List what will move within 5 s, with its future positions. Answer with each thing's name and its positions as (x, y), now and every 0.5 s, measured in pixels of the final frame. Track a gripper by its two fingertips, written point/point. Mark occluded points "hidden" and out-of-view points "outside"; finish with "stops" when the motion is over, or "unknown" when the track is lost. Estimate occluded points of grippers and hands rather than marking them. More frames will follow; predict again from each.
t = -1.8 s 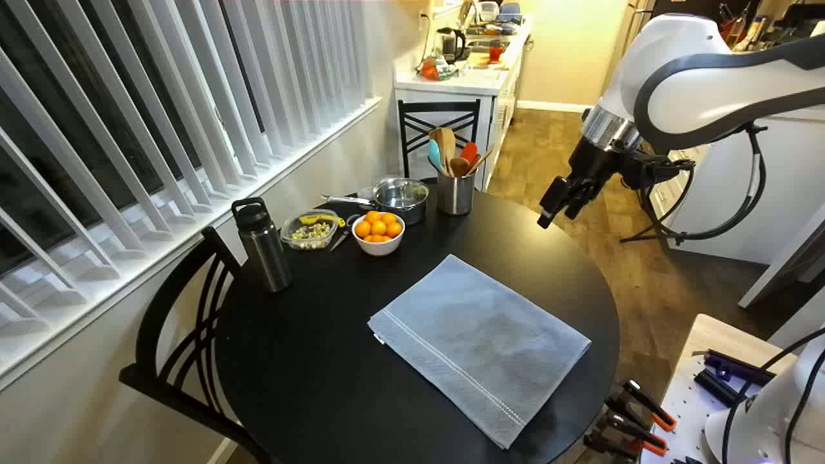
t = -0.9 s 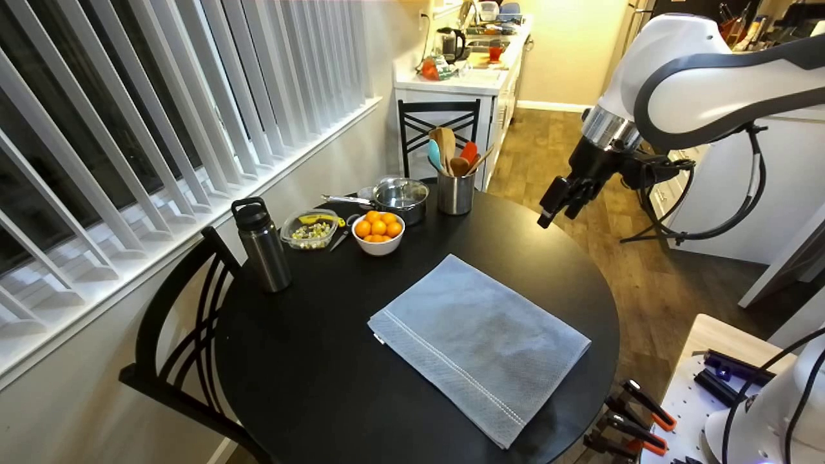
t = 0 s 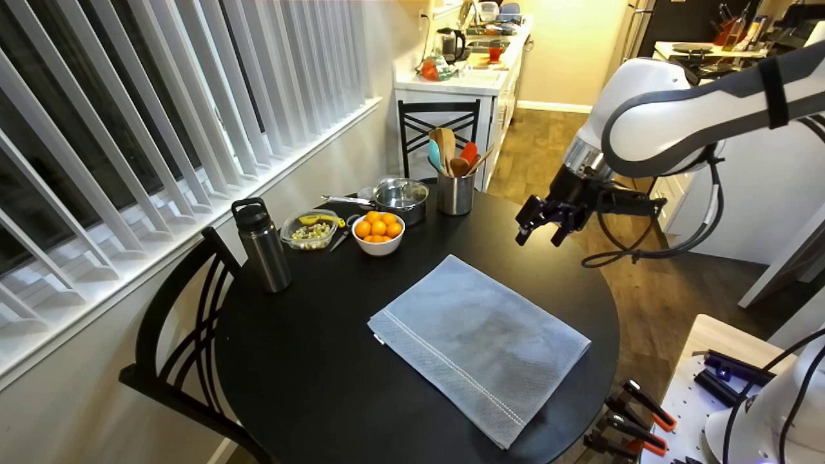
gripper: (555, 245)/(522, 244) (526, 252)/(490, 261) (522, 258)/(493, 281) (523, 251)/(497, 278) (517, 261)/(487, 284) (485, 281)/(451, 293) (452, 284)/(420, 284) (442, 290)/(413, 287) stops

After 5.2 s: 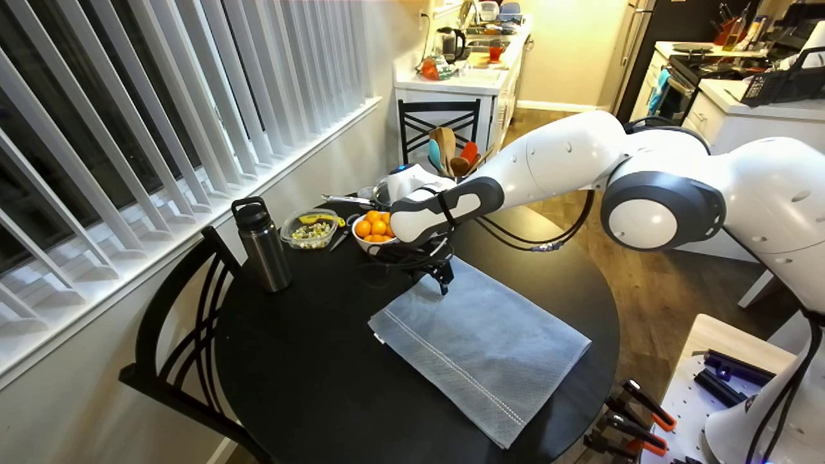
blue towel: (478, 345) (479, 345) (480, 345) (482, 345) (481, 340) (472, 330) (470, 326) (475, 330) (483, 335) (489, 340) (492, 343)
gripper: (445, 292)/(420, 285) (453, 295)/(427, 291) (445, 297)/(431, 294) (438, 292)/(436, 292) (441, 281)/(439, 281) (430, 263)/(429, 262) (434, 259)/(432, 259) (455, 261)/(453, 261) (471, 277)/(468, 277) (495, 288)/(493, 288) (499, 310)/(497, 311)

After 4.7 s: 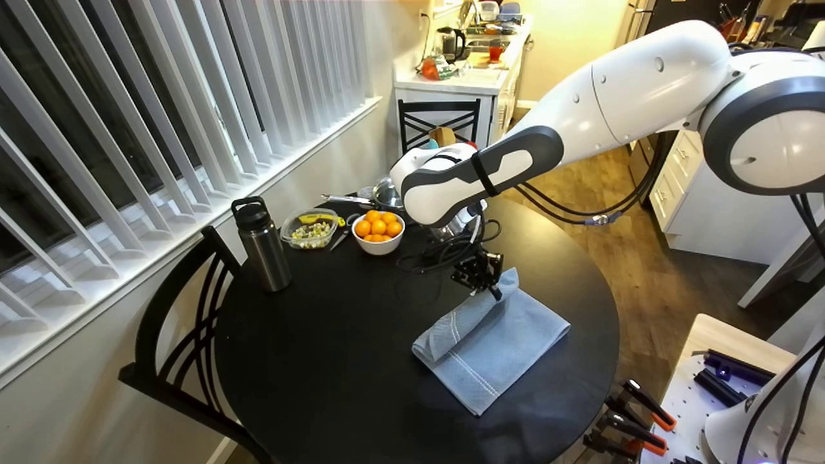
gripper: (499, 297)/(497, 298) (501, 323)/(499, 323) (519, 337)/(517, 338) (526, 330)/(524, 331) (525, 328)/(523, 329) (532, 335)/(530, 337) (536, 345)/(531, 350) (539, 332)/(520, 347) (528, 310)/(497, 328) (522, 300)/(485, 312) (548, 302)/(505, 312)

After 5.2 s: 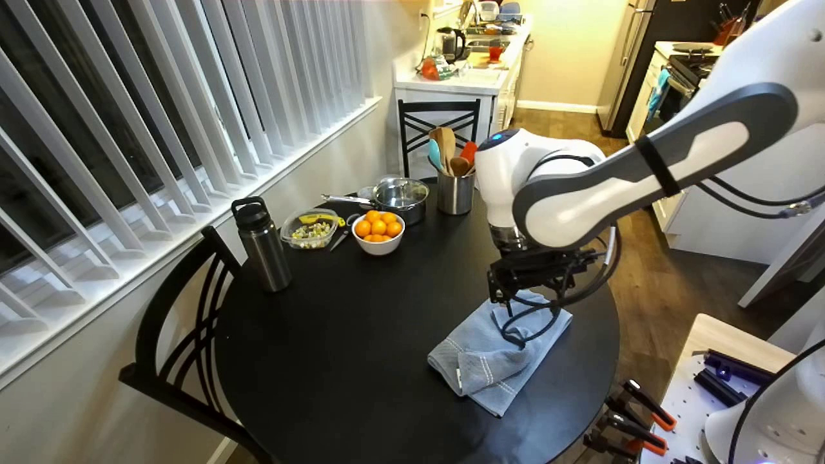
gripper: (558, 304)/(513, 313) (563, 304)/(518, 307) (555, 305)/(510, 307) (539, 329)/(497, 320) (526, 352)/(489, 332) (491, 377)/(465, 345) (486, 383)/(463, 351) (486, 384)/(462, 352) (486, 380)/(463, 349) (493, 395)/(466, 366) (514, 406)/(480, 382)

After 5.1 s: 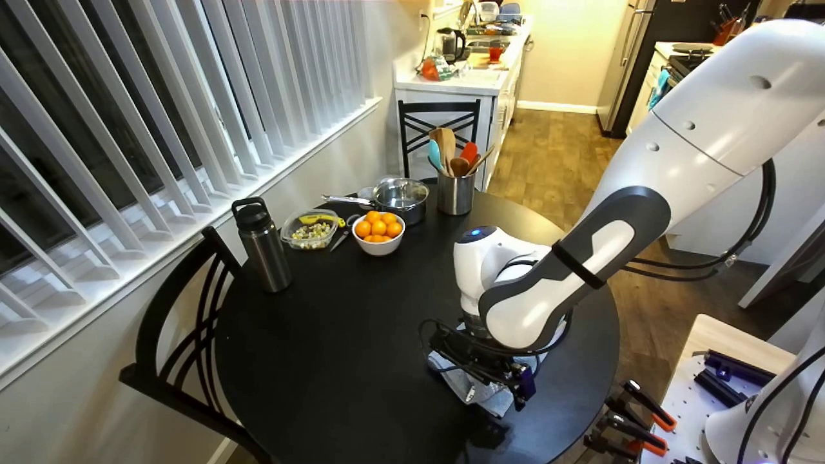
gripper: (519, 406)/(484, 383) (538, 409)/(501, 390) (558, 413)/(520, 396) (566, 423)/(528, 409) (553, 418)/(509, 406) (505, 388)/(467, 363) (501, 383)/(469, 352) (526, 396)/(492, 365) (539, 392)/(511, 364) (538, 395)/(509, 369) (534, 404)/(502, 378)

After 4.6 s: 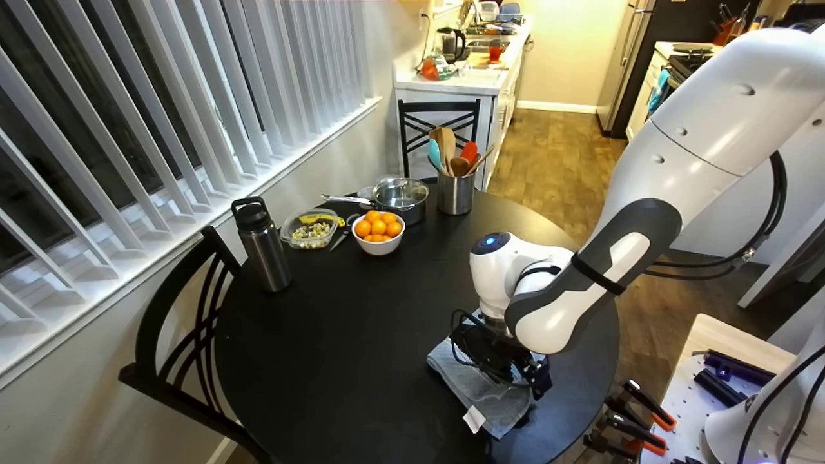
gripper: (538, 395)/(508, 369) (532, 409)/(499, 383) (540, 424)/(503, 401) (537, 418)/(501, 394) (537, 383)/(501, 362) (533, 359)/(502, 333) (530, 347)/(507, 316) (537, 342)/(516, 311) (546, 351)/(521, 320) (563, 360)/(532, 330) (558, 356)/(526, 327)

